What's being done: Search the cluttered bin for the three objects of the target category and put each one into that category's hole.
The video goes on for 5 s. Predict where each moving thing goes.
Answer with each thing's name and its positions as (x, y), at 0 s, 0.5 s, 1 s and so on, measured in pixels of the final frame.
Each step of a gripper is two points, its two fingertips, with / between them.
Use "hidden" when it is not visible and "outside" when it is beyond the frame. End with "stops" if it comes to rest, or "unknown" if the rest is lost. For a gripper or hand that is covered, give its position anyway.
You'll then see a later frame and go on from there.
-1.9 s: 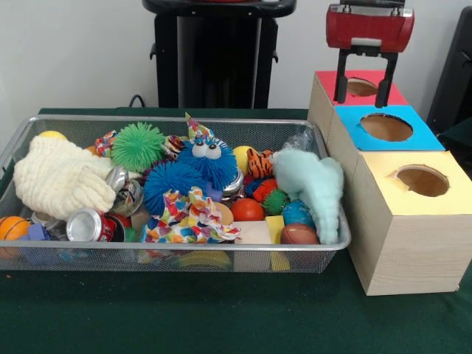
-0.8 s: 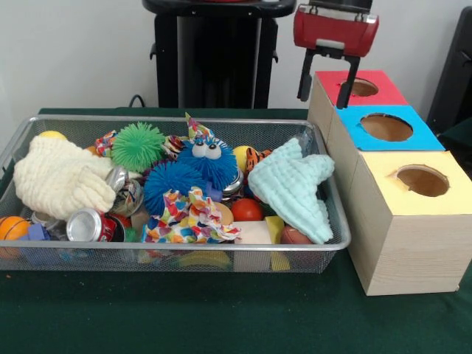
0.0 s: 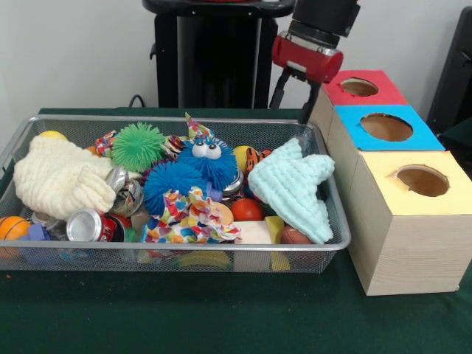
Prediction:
orange plush tiger: (263, 162) (263, 162) (263, 162) (263, 162) (263, 162) (263, 162) (263, 162) (262, 162) (263, 164) (275, 164) (277, 162)
mint green knitted cloth: (294, 186) (294, 186) (294, 186) (294, 186) (294, 186) (294, 186) (294, 186) (294, 187) (294, 189) (299, 190) (303, 189)
gripper: (294, 120)/(273, 110) (250, 120)/(233, 109) (222, 122)/(207, 110) (217, 124)/(202, 112) (219, 129)/(204, 117) (230, 136)/(214, 125) (249, 150)/(232, 140) (257, 165)/(241, 154) (264, 174)/(248, 163) (282, 175)/(266, 165) (294, 164)/(277, 154)

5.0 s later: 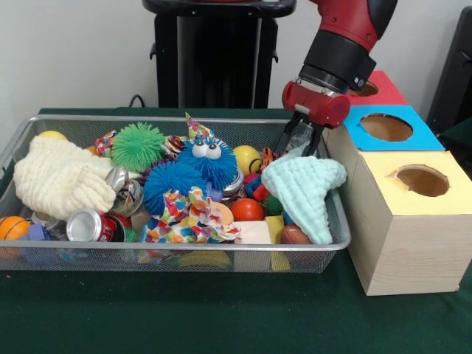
gripper: (295, 163)/(278, 153) (297, 159)/(280, 150) (299, 163)/(282, 153) (300, 148)/(284, 138) (291, 122)/(277, 112) (270, 133)/(259, 122) (270, 147)/(258, 136) (270, 148)/(258, 137) (273, 147)/(261, 136) (290, 135)/(277, 125) (277, 135)/(265, 124)

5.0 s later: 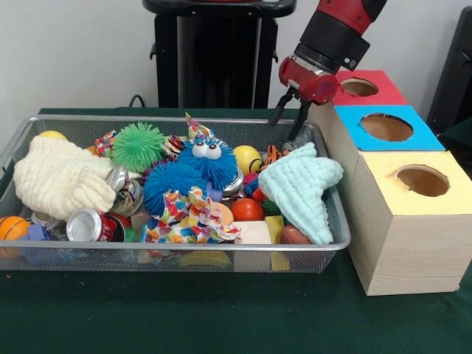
orange plush tiger: (278, 160) (278, 160) (278, 161) (278, 161) (278, 163) (277, 165) (278, 165) (279, 165) (282, 165) (284, 164) (298, 154)
gripper: (285, 134)/(272, 123) (259, 137)/(249, 126) (260, 145)/(249, 134) (273, 149)/(261, 139) (273, 152)/(261, 141) (277, 160)/(264, 149) (278, 164)/(265, 154) (280, 166)/(267, 156) (276, 162)/(276, 162) (277, 162)/(277, 162) (291, 154)/(291, 154)

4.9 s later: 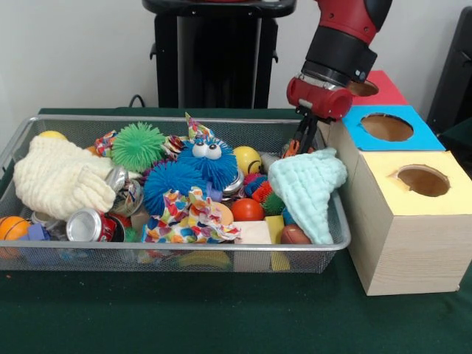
orange plush tiger: (297, 156) (304, 144) (309, 126) (315, 94) (324, 69) (358, 51) (371, 52) (375, 67) (383, 78) (385, 80) (381, 79)
mint green knitted cloth: (308, 188) (311, 185) (309, 184) (299, 192) stops
gripper: (292, 153)/(292, 153) (299, 138)/(299, 138) (304, 117)/(304, 117) (305, 80)/(305, 80) (315, 56)/(315, 56) (351, 37)/(351, 37) (363, 38)/(363, 38) (367, 52)/(367, 52) (376, 66)/(376, 66) (378, 67)/(378, 67) (372, 65)/(372, 65)

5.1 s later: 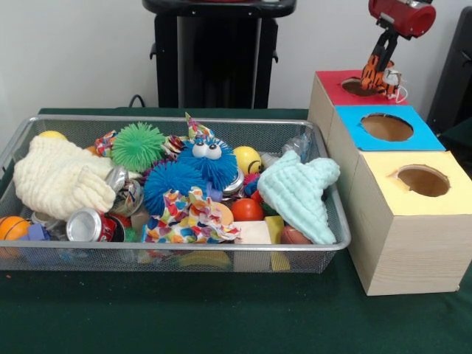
orange plush tiger: (380, 78) (376, 78) (369, 77) (364, 78) (364, 80) stops
gripper: (372, 65)/(372, 65) (367, 65)/(367, 65) (361, 64)/(361, 64) (359, 60)/(356, 58) (364, 64)/(350, 54) (361, 45)/(347, 35) (368, 29)/(353, 19) (368, 39)/(358, 33) (367, 48)/(367, 48) (369, 65)/(369, 65) (367, 77)/(367, 77)

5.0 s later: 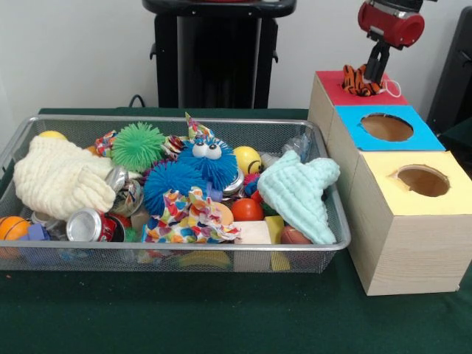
orange plush tiger: (364, 82) (364, 82) (362, 84) (360, 85) (361, 84) (363, 84) (362, 85) (361, 89) (363, 88) (374, 77) (378, 69)
gripper: (367, 77)/(367, 77) (365, 78)/(365, 78) (357, 92)/(357, 92) (354, 95)/(354, 95) (356, 94)/(356, 94) (359, 90)/(359, 90) (355, 92)/(355, 92) (337, 119)/(337, 119) (340, 117)/(340, 117) (348, 87)/(348, 87) (353, 51)/(353, 51)

